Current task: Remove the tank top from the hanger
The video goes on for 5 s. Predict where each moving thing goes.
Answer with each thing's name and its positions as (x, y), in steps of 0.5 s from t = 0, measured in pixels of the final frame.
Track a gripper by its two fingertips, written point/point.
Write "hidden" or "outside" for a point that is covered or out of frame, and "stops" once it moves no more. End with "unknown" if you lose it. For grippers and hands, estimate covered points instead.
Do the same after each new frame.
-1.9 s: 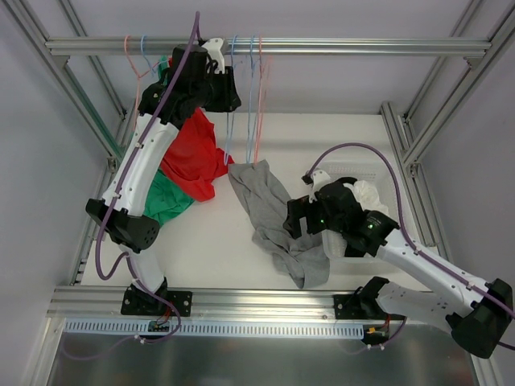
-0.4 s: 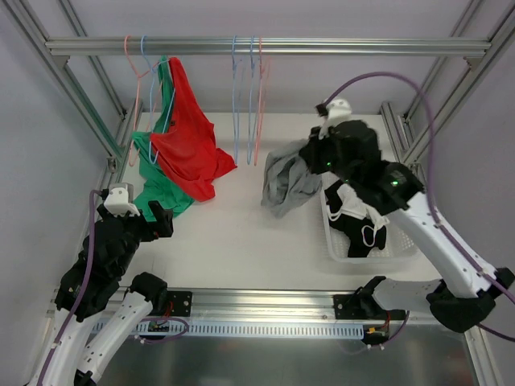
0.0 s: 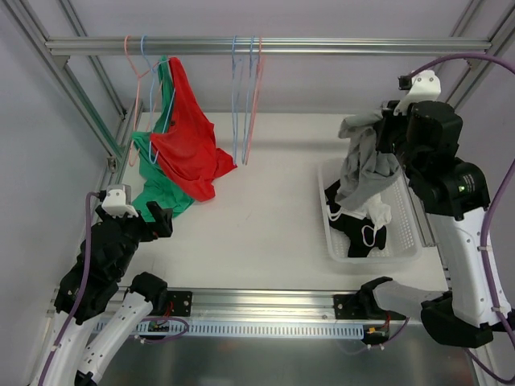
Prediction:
gray tank top: (366, 162) (357, 216) (356, 209) stops
red tank top: (191, 145) (191, 145) (191, 145) (191, 145) (191, 145) (193, 144) (196, 144) (202, 166) (212, 204) (214, 215) (213, 216)
blue wire hanger: (158, 101) (158, 101) (158, 101) (158, 101) (158, 101) (162, 101) (169, 101) (180, 153) (207, 225) (212, 245) (212, 245)
robot's left gripper: (138, 210)/(170, 208) (138, 210)/(170, 208) (123, 165)/(159, 162) (129, 126)/(169, 125) (145, 103)/(174, 101) (158, 106)/(164, 105) (169, 94)/(170, 94) (179, 145)/(180, 145) (202, 232)/(202, 232) (212, 262)/(212, 262) (212, 261)/(212, 261)
robot's right gripper: (381, 124)/(382, 124) (370, 214)/(370, 214) (361, 212)/(361, 212) (357, 194)/(375, 211) (358, 173)/(384, 183) (344, 187)/(367, 190) (340, 189)/(362, 191) (332, 192)/(351, 190) (286, 230)/(297, 219) (255, 220)/(268, 208) (248, 199)/(248, 199)

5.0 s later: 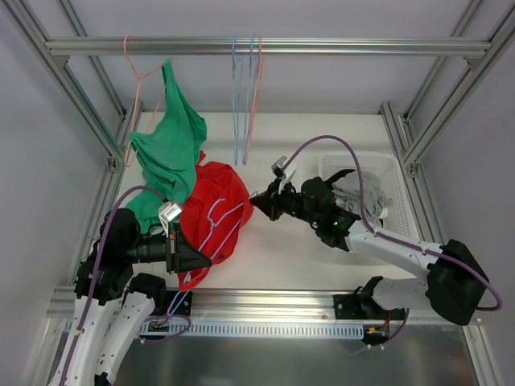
red tank top: (213, 216) (220, 212) (233, 200) (245, 214) (251, 233) (251, 234) (251, 234) (251, 234) (251, 234) (251, 234) (259, 233)
green tank top: (167, 158) (167, 158) (170, 163) (170, 167) stops
blue wire hanger: (212, 245) (211, 238) (205, 175) (283, 98) (169, 116) (200, 163) (212, 106) (218, 97) (223, 99) stops
robot's left gripper: (212, 260)/(212, 260) (211, 257)/(211, 258) (200, 214)/(200, 215) (270, 141)/(270, 142) (197, 160)/(197, 161) (210, 172)/(210, 172) (220, 104)/(220, 104) (230, 105)/(230, 105) (201, 131)/(225, 125) (155, 182)/(184, 182) (143, 203)/(174, 202)
robot's right gripper: (250, 199)/(250, 199) (281, 180)/(281, 180) (315, 163)/(315, 163) (306, 199)/(306, 199) (278, 241)/(282, 237) (273, 235)/(294, 221) (280, 238)/(301, 223) (281, 242)/(302, 227) (266, 242)/(287, 229) (236, 234)/(256, 219) (259, 228)/(259, 228)

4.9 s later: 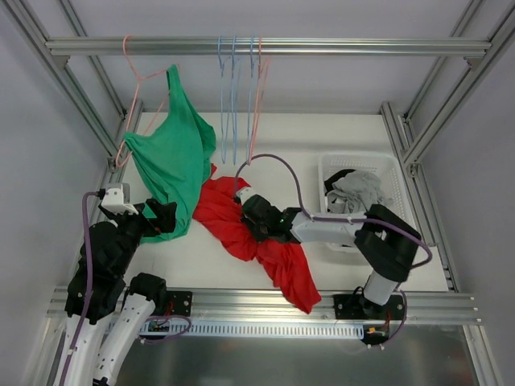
red tank top: (256, 237) (272, 216) (307, 198) (348, 166) (374, 171) (367, 193) (360, 200) stops
robot's left gripper: (143, 203)/(174, 202) (144, 202)/(175, 201) (144, 202)/(175, 201) (144, 202)/(175, 201) (144, 202)/(175, 201) (145, 202)/(175, 201) (145, 202)/(176, 202) (131, 179)/(165, 177) (112, 107)/(152, 101) (124, 101)/(143, 98) (144, 101)/(144, 101)
robot's right gripper: (254, 231)/(254, 231) (285, 189)/(285, 189) (324, 157)/(324, 157) (388, 107)/(388, 107) (432, 111)/(432, 111) (402, 153)/(402, 153) (353, 199)/(354, 199) (348, 189)/(364, 196) (363, 164)/(395, 171) (332, 196)/(355, 191) (328, 200)/(349, 193)

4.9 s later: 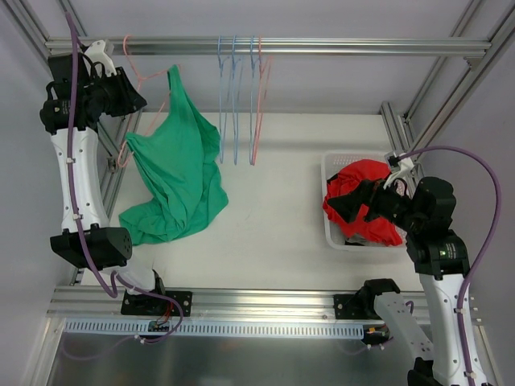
green tank top: (175, 169) (177, 171) (182, 183) (182, 197) (194, 211) (193, 211) (198, 210) (213, 216) (220, 224) (217, 230) (217, 230)
pink wire hanger: (146, 101) (156, 94) (173, 120) (190, 197) (209, 242) (209, 245) (212, 233) (237, 136) (217, 101) (153, 159) (183, 171)
robot's left gripper: (140, 102)/(145, 101) (148, 94)/(149, 93) (172, 120)/(172, 120) (183, 195)/(184, 196) (207, 243)/(208, 243) (209, 250)/(209, 251) (208, 244)/(208, 244) (190, 150)/(190, 151) (211, 117)/(211, 118) (166, 176)/(167, 176) (186, 176)/(187, 176)
robot's right gripper: (329, 199)/(350, 192) (328, 200)/(347, 192) (325, 200)/(343, 192) (313, 211)/(327, 201) (271, 219)/(283, 206) (246, 209)/(252, 204) (282, 183)/(282, 183) (298, 146)/(298, 146) (286, 202)/(286, 202) (248, 224)/(251, 223) (265, 197)/(289, 195)

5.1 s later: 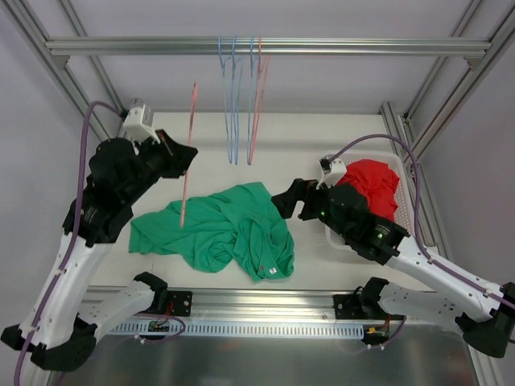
green tank top: (217, 230) (217, 230) (217, 230) (217, 230) (217, 230) (235, 229) (302, 195) (355, 173) (372, 184) (366, 203) (365, 210)
pink wire hanger: (189, 153) (192, 89) (201, 100) (210, 100) (209, 100) (206, 100) (212, 100) (203, 100) (213, 100) (209, 100) (206, 100)
robot's left gripper: (195, 148)/(195, 148) (199, 83)/(200, 83) (207, 101)/(208, 100) (160, 147)/(184, 137) (128, 197)/(159, 189) (125, 205)/(157, 198) stops
robot's right gripper: (273, 197)/(298, 194) (285, 207)/(309, 202) (277, 214)/(301, 207) (240, 229)/(261, 215) (222, 232)/(242, 217) (252, 215)/(253, 215) (310, 165)/(311, 165) (386, 131)/(387, 131) (419, 141)/(420, 141) (364, 171)/(364, 171) (350, 187)/(350, 187)

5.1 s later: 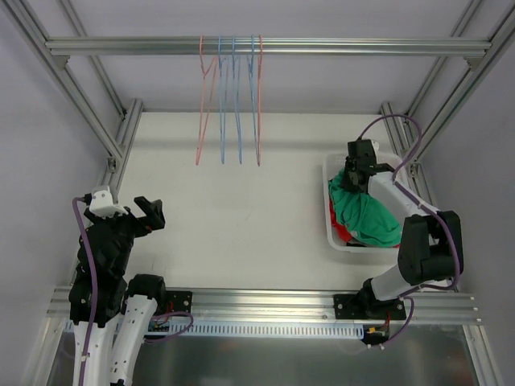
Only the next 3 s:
robot's left gripper: (127, 206)/(159, 200) (128, 206)/(160, 199) (134, 196)/(166, 189) (135, 209)/(166, 204) (137, 210)/(168, 205) stops
robot's right gripper: (346, 185)/(352, 187) (345, 165)/(370, 168) (378, 177)/(415, 181) (384, 221)/(421, 223) (381, 223)/(417, 225) stops

